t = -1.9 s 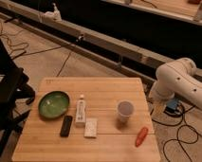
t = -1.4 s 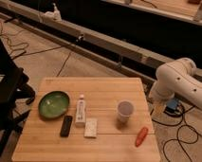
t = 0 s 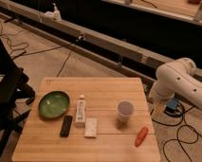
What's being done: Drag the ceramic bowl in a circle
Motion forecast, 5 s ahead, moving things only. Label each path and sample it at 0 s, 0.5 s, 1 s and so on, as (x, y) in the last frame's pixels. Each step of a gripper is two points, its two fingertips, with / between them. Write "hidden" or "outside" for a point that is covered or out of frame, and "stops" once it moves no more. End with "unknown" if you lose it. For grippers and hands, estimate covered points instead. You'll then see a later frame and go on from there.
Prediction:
robot's right gripper: (155, 115)/(151, 96) (155, 115)/(151, 96) (146, 106)/(141, 89) (128, 102)/(122, 85) (102, 104)/(93, 88) (89, 105)/(80, 90) (89, 105)/(80, 90) (85, 103)/(75, 90) (75, 108)/(64, 96) (73, 112)/(62, 101) (73, 112)/(62, 102)

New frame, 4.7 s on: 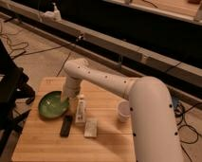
green ceramic bowl: (54, 105) (54, 105) (54, 105) (53, 104) (53, 104) (58, 102) (64, 98) (52, 99) (51, 104) (63, 103) (65, 97)
black rectangular bar: (66, 126) (66, 126) (66, 126) (66, 126) (66, 126) (66, 126) (66, 126) (66, 126) (68, 125) (72, 121) (73, 120)
white plastic bottle: (81, 112) (81, 112) (81, 112) (81, 112) (81, 112) (82, 111) (83, 110) (83, 110) (84, 110) (87, 109) (88, 108)
white rectangular sponge: (91, 128) (91, 128) (91, 128) (91, 128) (91, 128) (91, 128) (91, 128) (91, 128) (92, 128) (94, 128) (95, 129)
robot's right gripper: (73, 112)/(62, 101) (71, 114)/(60, 103) (67, 118)/(56, 108) (62, 116)/(58, 112) (62, 113)/(61, 112) (70, 113)/(69, 112) (73, 107)/(72, 106) (62, 107)/(61, 106) (60, 117)/(59, 117) (75, 118)/(74, 117) (72, 108)/(71, 107)

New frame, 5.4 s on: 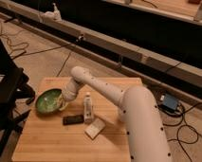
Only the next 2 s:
green ceramic bowl: (50, 101) (47, 109) (64, 107) (65, 99) (54, 102)
black rectangular bar: (73, 120) (73, 120) (84, 120) (79, 121) (78, 121)
white plastic bottle: (88, 108) (88, 108) (94, 107) stops
robot's right gripper: (60, 110)/(60, 109) (59, 118)/(58, 117) (75, 117)/(74, 117) (75, 109)/(74, 108) (63, 111)/(62, 110)

